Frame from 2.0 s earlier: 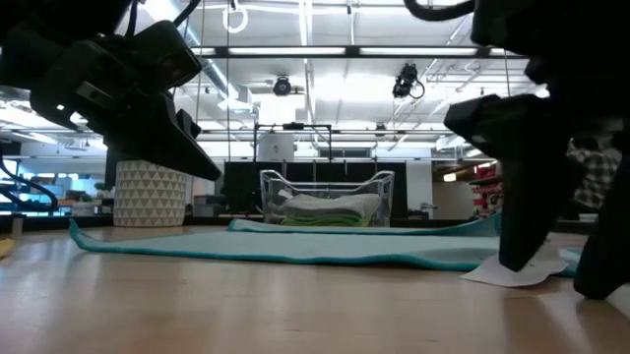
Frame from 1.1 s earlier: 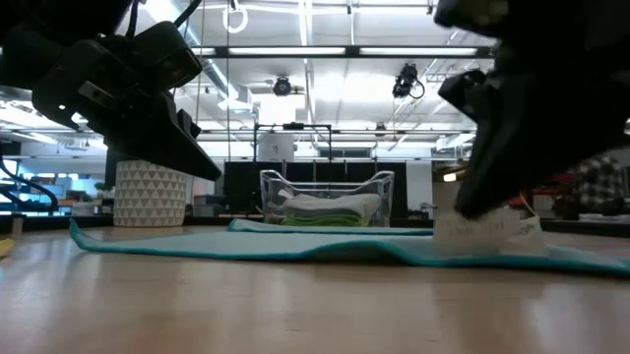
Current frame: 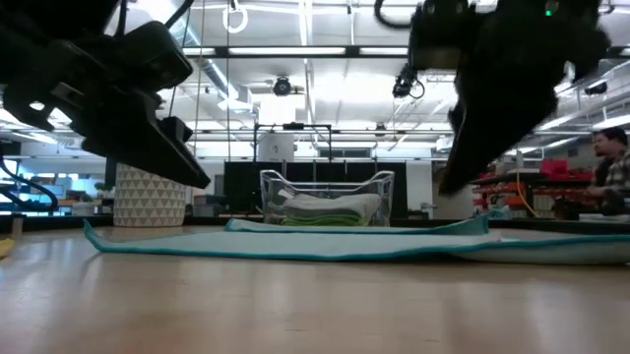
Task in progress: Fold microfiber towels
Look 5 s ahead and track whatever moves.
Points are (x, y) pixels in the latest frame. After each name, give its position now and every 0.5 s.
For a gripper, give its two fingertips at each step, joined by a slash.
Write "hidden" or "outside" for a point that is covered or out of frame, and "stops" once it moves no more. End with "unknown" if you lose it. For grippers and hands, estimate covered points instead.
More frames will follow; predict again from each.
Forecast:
light blue microfiber towel with teal trim: (352, 242) (352, 242) (352, 242) (352, 242) (352, 242) (352, 242) (351, 230) (350, 218) (349, 213) (347, 237) (346, 242)
robot's left gripper: (205, 185)/(194, 181) (210, 190)/(210, 190) (217, 213)/(226, 210) (236, 221)/(241, 219) (242, 218)/(242, 218) (242, 218)/(242, 218) (238, 185)/(238, 185) (202, 145)/(202, 145) (134, 146)/(134, 145) (99, 195)/(82, 185) (188, 163)/(177, 154)
robot's right gripper: (451, 194)/(446, 195) (490, 158)/(488, 163) (469, 174)/(470, 172) (464, 173)/(464, 169) (488, 200)/(480, 192) (488, 224)/(485, 217) (460, 182)/(460, 182) (473, 140)/(473, 140) (545, 151)/(544, 151) (595, 182)/(579, 184) (512, 156)/(510, 163)

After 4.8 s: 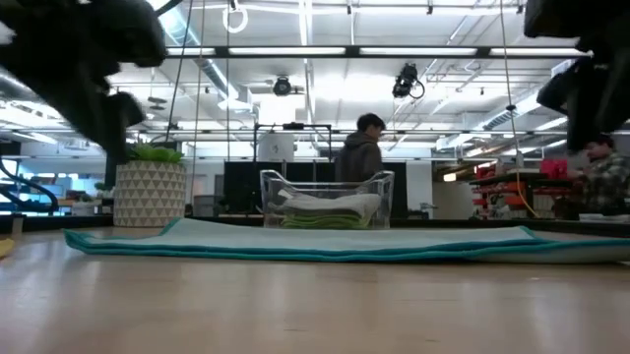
light blue microfiber towel with teal trim: (346, 242) (346, 242) (321, 245) (316, 246) (312, 247) (307, 248) (307, 248) (307, 248) (307, 248) (315, 248) (359, 268)
robot's left gripper: (124, 164)/(98, 142) (195, 221)/(194, 221) (189, 240)/(187, 240) (194, 177)/(192, 176) (150, 231)/(148, 230) (147, 192)/(145, 191) (156, 226)/(155, 226) (139, 234)/(138, 234) (107, 222)/(104, 222) (87, 217)/(82, 216) (119, 171)/(93, 163)
robot's right gripper: (608, 134)/(575, 151) (470, 236)/(471, 236) (435, 229)/(436, 229) (436, 191)/(436, 191) (424, 235)/(425, 235) (392, 183)/(392, 183) (407, 142)/(407, 144) (328, 151)/(321, 164) (235, 234)/(249, 225) (262, 263)/(263, 261) (518, 260)/(512, 259)

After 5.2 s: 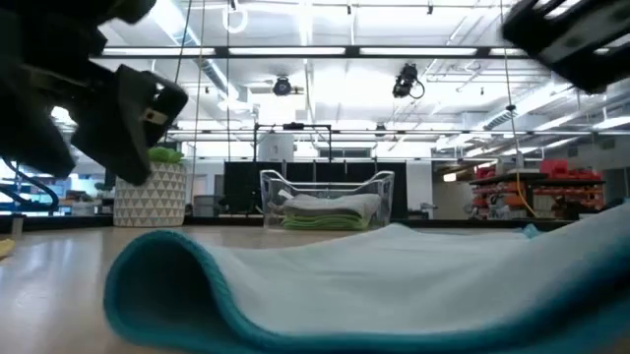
light blue microfiber towel with teal trim: (384, 281) (394, 292) (405, 267) (448, 179) (473, 197) (498, 216) (511, 231) (512, 246) (512, 249) (510, 250) (494, 245)
robot's left gripper: (141, 178)/(66, 170) (191, 233)/outside (204, 299)/(147, 346) (183, 98)/(178, 98) (350, 83)/(350, 83) (397, 156)/(398, 156) (402, 172)/(403, 172) (399, 170)/(412, 165) (368, 155)/(366, 143) (387, 204)/(387, 204) (371, 246)/(371, 246)
robot's right gripper: outside outside outside outside outside (579, 137)/(580, 137) (572, 186)/(573, 185) (570, 188)/(594, 183) (547, 128)/(554, 136) (477, 227)/(478, 228) (436, 236)/(437, 237)

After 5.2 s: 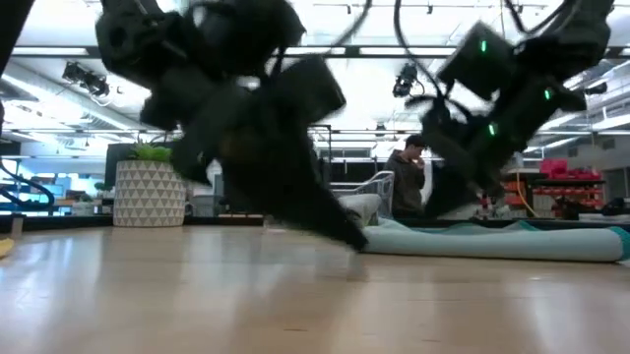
light blue microfiber towel with teal trim: (486, 242) (461, 241) (436, 241) (426, 241) (426, 241) (424, 237) (419, 231) (411, 221) (402, 208) (388, 177) (366, 196)
robot's left gripper: (364, 244)/(363, 244) (314, 164)/(313, 164) (272, 136)/(271, 135) (277, 148)/(275, 146) (387, 182)/(384, 181) (400, 248)/(401, 266) (383, 232)/(383, 233) (400, 160)/(401, 160) (371, 148)/(372, 148) (297, 112)/(297, 111) (259, 155)/(259, 154)
robot's right gripper: (422, 222)/(422, 222) (413, 222)/(414, 223) (327, 233)/(327, 233) (411, 151)/(410, 152) (562, 184)/(526, 185) (553, 172)/(516, 171) (546, 181)/(502, 177) (537, 236)/(494, 216) (521, 238)/(506, 230) (492, 155)/(490, 155) (421, 158)/(420, 158)

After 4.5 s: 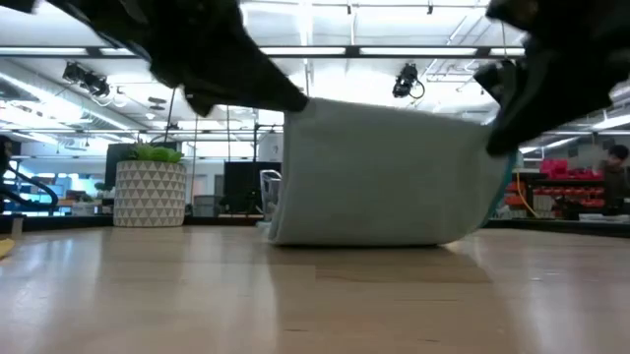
light blue microfiber towel with teal trim: (388, 177) (366, 196) (353, 212) (358, 219) (360, 221) (361, 225) (361, 230) (363, 232) (365, 232) (366, 232) (372, 231)
robot's left gripper: (297, 112)/(297, 111) (259, 155)/(259, 154) (259, 179)/(260, 179) (255, 195)/(265, 199) (271, 197)/(274, 200) (317, 173)/(317, 173) (311, 209)/(312, 209) (309, 227)/(309, 227) (277, 193)/(265, 193) (282, 227)/(268, 242) (279, 240)/(277, 242)
robot's right gripper: (492, 155)/(490, 155) (421, 158)/(420, 158) (402, 182)/(401, 182) (410, 199)/(409, 199) (430, 148)/(428, 159) (383, 167)/(383, 168) (384, 232)/(384, 232) (391, 235)/(391, 235) (393, 233)/(393, 233) stops

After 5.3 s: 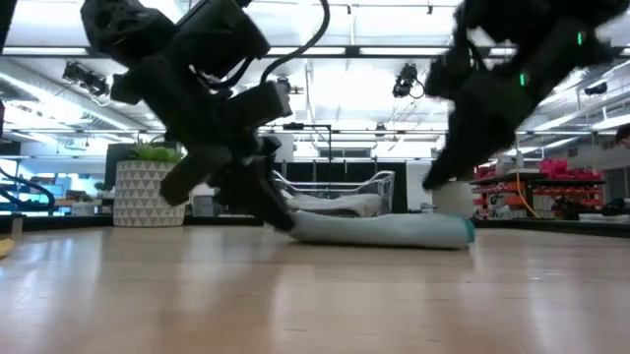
light blue microfiber towel with teal trim: (380, 230) (403, 221) (403, 214) (386, 173) (349, 136) (331, 157) (329, 177) (328, 194) stops
robot's left gripper: (291, 227)/(290, 227) (317, 203)/(317, 204) (325, 197)/(325, 197) (287, 168)/(287, 165) (243, 143)/(242, 136) (243, 141)/(244, 137) (245, 141)/(246, 137) (242, 147)/(243, 143) (239, 151)/(239, 148) (221, 148)/(221, 148) (152, 147)/(149, 143)
robot's right gripper: (425, 190)/(426, 193) (388, 200)/(389, 192) (381, 241)/(385, 229) (370, 152)/(371, 151) (337, 119)/(338, 119) (322, 150)/(323, 150) (324, 177)/(324, 179) (322, 169)/(327, 174) (317, 185)/(318, 185) (303, 126)/(303, 126) (299, 78)/(299, 78)

